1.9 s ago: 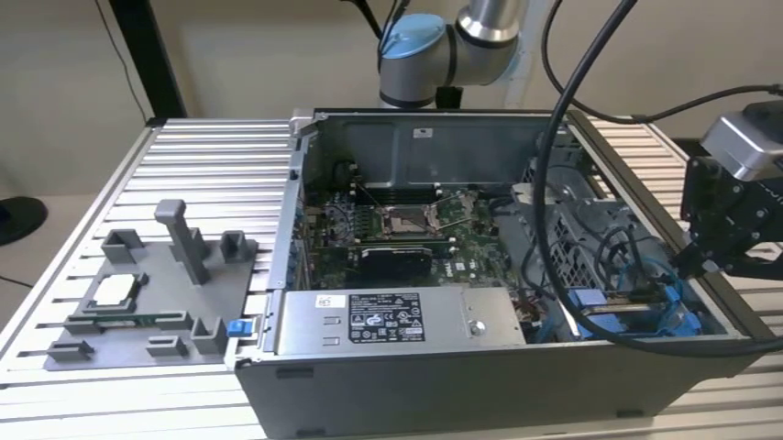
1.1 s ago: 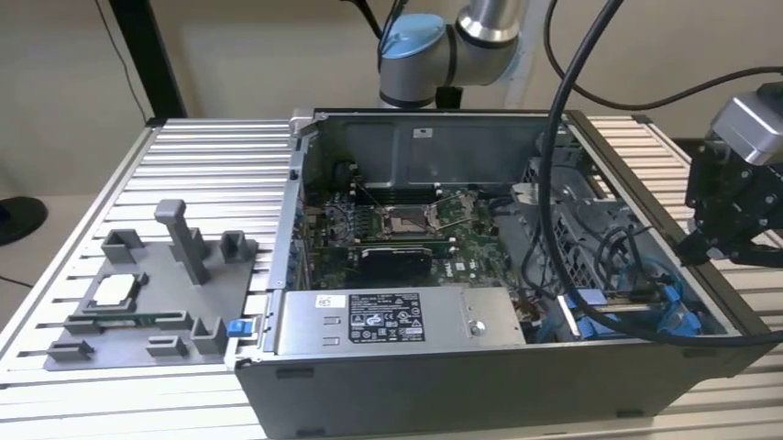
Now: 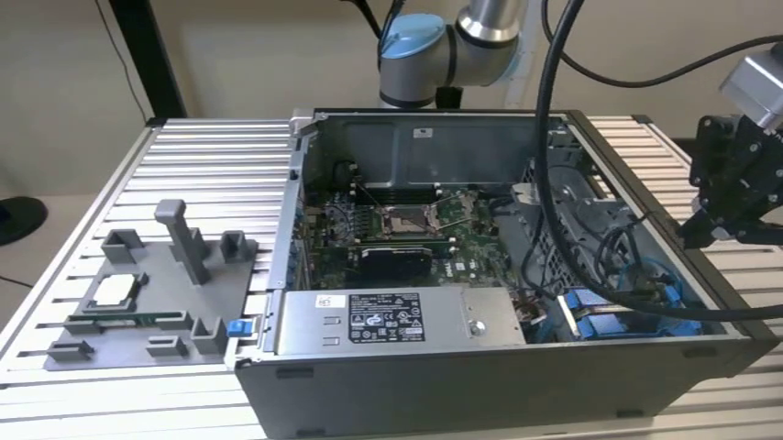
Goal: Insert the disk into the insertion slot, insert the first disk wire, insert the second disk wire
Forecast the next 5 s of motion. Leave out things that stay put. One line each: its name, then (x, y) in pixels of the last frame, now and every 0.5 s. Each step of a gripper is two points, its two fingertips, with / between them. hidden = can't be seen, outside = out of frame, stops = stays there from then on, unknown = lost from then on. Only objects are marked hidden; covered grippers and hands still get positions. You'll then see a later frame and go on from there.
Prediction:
black disk cable with connector: (641, 220) (637, 216) (627, 213) (617, 212) (609, 212) (606, 218) (605, 223) (604, 226) stops
gripper: (688, 238)/(688, 238) (683, 235)/(683, 235) (667, 235)/(667, 235) (650, 234)/(650, 234) (640, 234)/(640, 234) (636, 238)/(636, 238) (632, 243)/(632, 243) (629, 249)/(629, 249) (627, 251)/(627, 251) stops

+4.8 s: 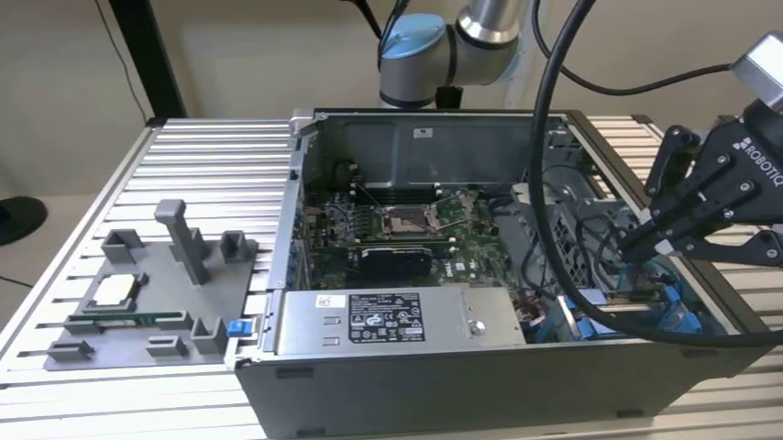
gripper: (627, 253)/(627, 253) (626, 260)/(626, 260) (629, 264)/(629, 264) (632, 267)/(632, 267) (634, 270)/(634, 270) (634, 270)/(634, 270) (634, 271)/(634, 271) stops

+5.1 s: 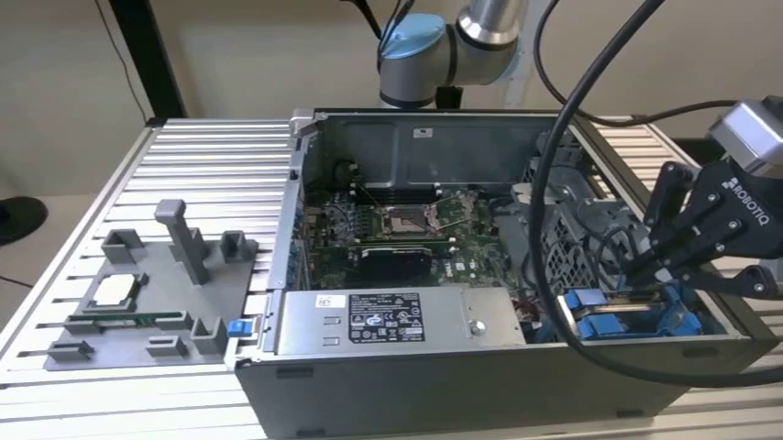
black disk cable with connector: (607, 242) (604, 244) (600, 246) (596, 246) (591, 246) (585, 248) (585, 248) (585, 248) (587, 248) stops
gripper: (630, 276)/(630, 276) (628, 279)/(628, 279) (630, 281)/(630, 281) (627, 280)/(627, 280) (622, 277)/(622, 277) (608, 278)/(608, 278) (605, 279)/(605, 279) (608, 280)/(608, 280) (611, 280)/(611, 280) (617, 280)/(617, 280) (619, 283)/(619, 283)

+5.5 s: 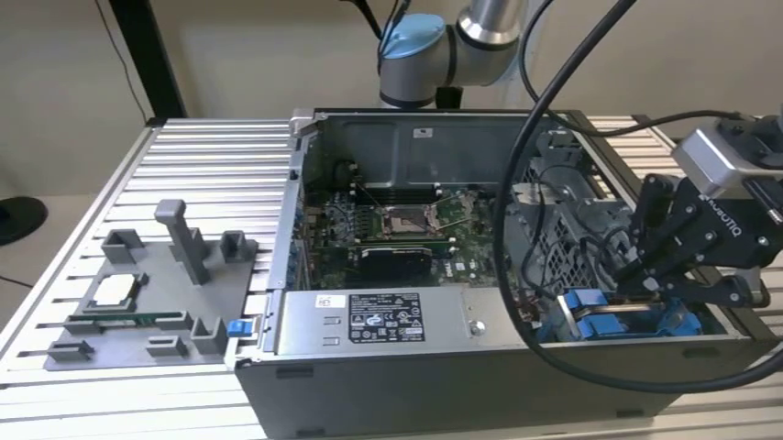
black disk cable with connector: (593, 251) (593, 251) (593, 251) (593, 251) (593, 251) (593, 251) (592, 252) (604, 244) (609, 240) stops
gripper: (622, 284)/(622, 284) (624, 284)/(624, 284) (624, 284)/(624, 284) (624, 284)/(624, 284) (624, 284)/(624, 284) (623, 286)/(623, 286) (620, 288)/(620, 288) (626, 278)/(626, 278) (631, 271)/(631, 271) stops

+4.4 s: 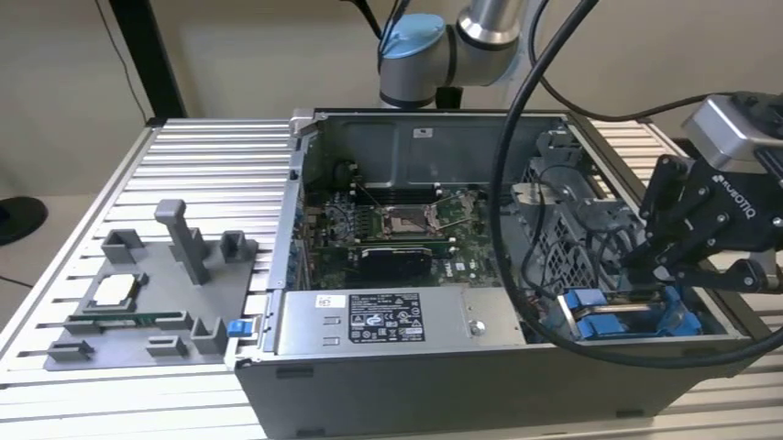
gripper: (631, 271)/(631, 271) (633, 271)/(633, 271) (634, 271)/(634, 271) (624, 226)/(667, 307) (623, 225)/(666, 306) (621, 224)/(664, 304) (630, 267)/(630, 267) (628, 267)/(628, 267) (627, 267)/(627, 267) (623, 268)/(623, 268) (621, 272)/(621, 272)

